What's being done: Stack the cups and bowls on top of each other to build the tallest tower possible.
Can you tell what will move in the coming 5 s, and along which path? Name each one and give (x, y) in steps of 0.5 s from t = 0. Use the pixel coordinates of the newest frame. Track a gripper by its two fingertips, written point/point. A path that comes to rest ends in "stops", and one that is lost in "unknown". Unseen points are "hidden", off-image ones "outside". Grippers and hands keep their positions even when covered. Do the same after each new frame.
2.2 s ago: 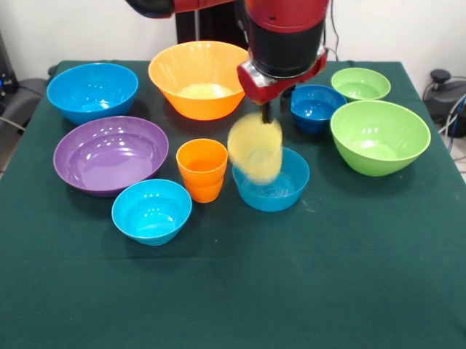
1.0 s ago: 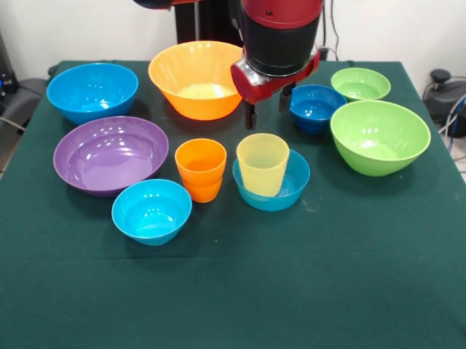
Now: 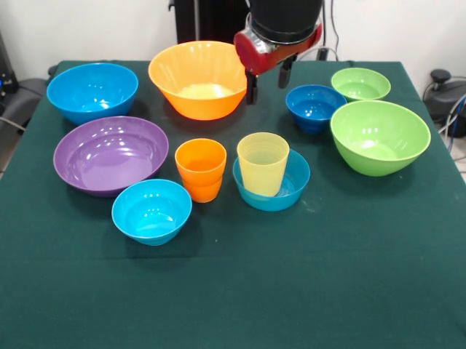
gripper: (283, 88)/(261, 100) (303, 100)/(282, 113) (302, 94)/(283, 107) (296, 79)/(278, 92) (301, 70)/(284, 82) (301, 66)/(284, 78) (297, 70)/(280, 81) (324, 73)/(310, 85) (338, 75)/(325, 86) (337, 81)/(324, 93) (348, 90)/(336, 102)

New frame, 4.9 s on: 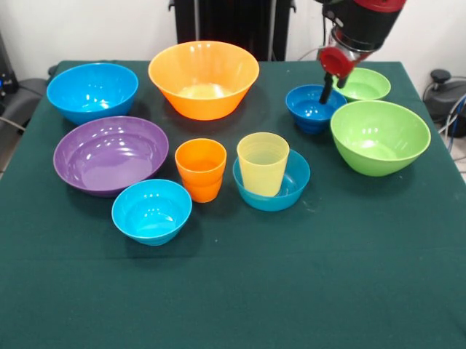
large green bowl: (379, 137) (379, 137) (379, 137) (379, 137) (379, 137) (379, 137) (379, 137) (379, 137) (379, 137) (376, 135) (360, 135)
small dark blue bowl: (316, 108) (316, 108) (316, 108) (316, 108) (316, 108) (316, 108) (316, 108) (316, 108) (316, 108) (314, 107) (299, 94)
gripper: (345, 89)/(332, 101) (360, 95)/(347, 106) (363, 100)/(350, 111) (365, 103)/(351, 115) (375, 101)/(363, 113) (384, 97)/(373, 110) (380, 98)/(369, 110) (371, 104)/(360, 116) (367, 107)/(356, 118) (367, 107)/(359, 115) (368, 111)/(366, 113)

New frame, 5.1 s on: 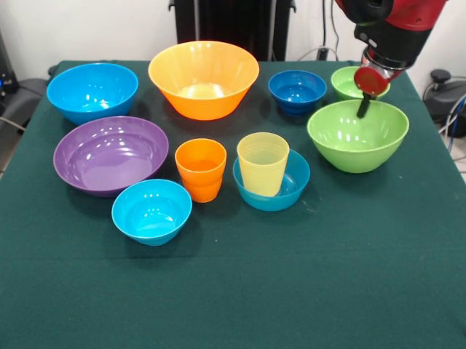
large green bowl: (358, 135) (358, 136) (356, 135) (363, 133) (365, 131) (368, 133) (384, 138) (380, 139) stops
gripper: (368, 111)/(366, 113) (368, 111)/(366, 113) (374, 109)/(373, 110) (384, 102)/(384, 102) (387, 100)/(387, 100) (392, 96)/(383, 104) (398, 91)/(384, 102) (397, 68)/(380, 78) (402, 54)/(386, 64) (440, 21)/(426, 30) (435, 39)/(420, 47)

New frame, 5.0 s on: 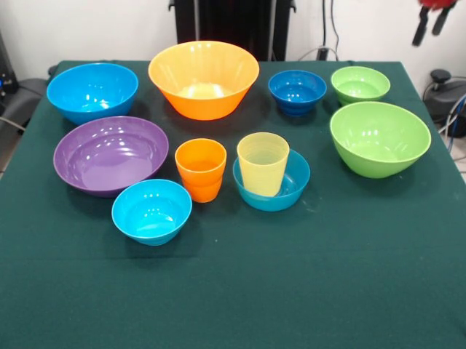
gripper: (438, 34)/(423, 42) (402, 80)/(387, 88) (376, 89)/(362, 97) (372, 88)/(360, 96) (376, 89)/(363, 97) (373, 91)/(360, 98) (379, 83)/(365, 90) (385, 79)/(371, 85) stops

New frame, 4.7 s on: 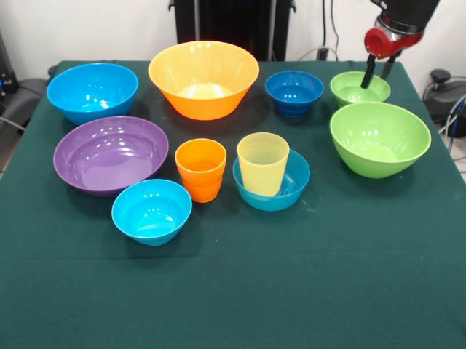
gripper: (384, 79)/(370, 86) (384, 79)/(370, 86) (376, 82)/(363, 89) (374, 82)/(361, 89) (374, 83)/(360, 90) (375, 85)/(360, 91) (376, 84)/(362, 91) (381, 82)/(367, 89) (386, 78)/(373, 85) (385, 78)/(372, 85) (389, 76)/(376, 83)

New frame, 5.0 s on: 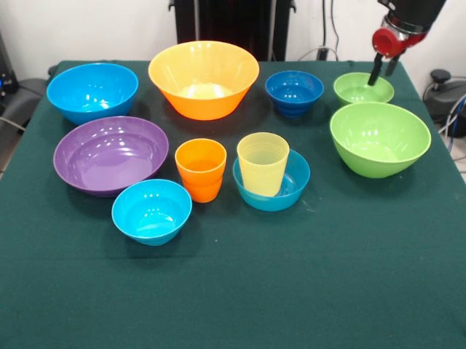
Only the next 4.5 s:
small green bowl: (363, 93) (363, 93) (365, 92) (365, 87) (362, 82) (360, 84) (357, 91) (358, 98) stops
gripper: (389, 76)/(377, 83) (391, 74)/(379, 81) (381, 77)/(369, 84) (375, 83)/(366, 88) (373, 85)/(373, 85) (374, 85)/(374, 85) (374, 84)/(374, 84) (382, 81)/(368, 88) (382, 81)/(368, 88) (378, 82)/(364, 89)

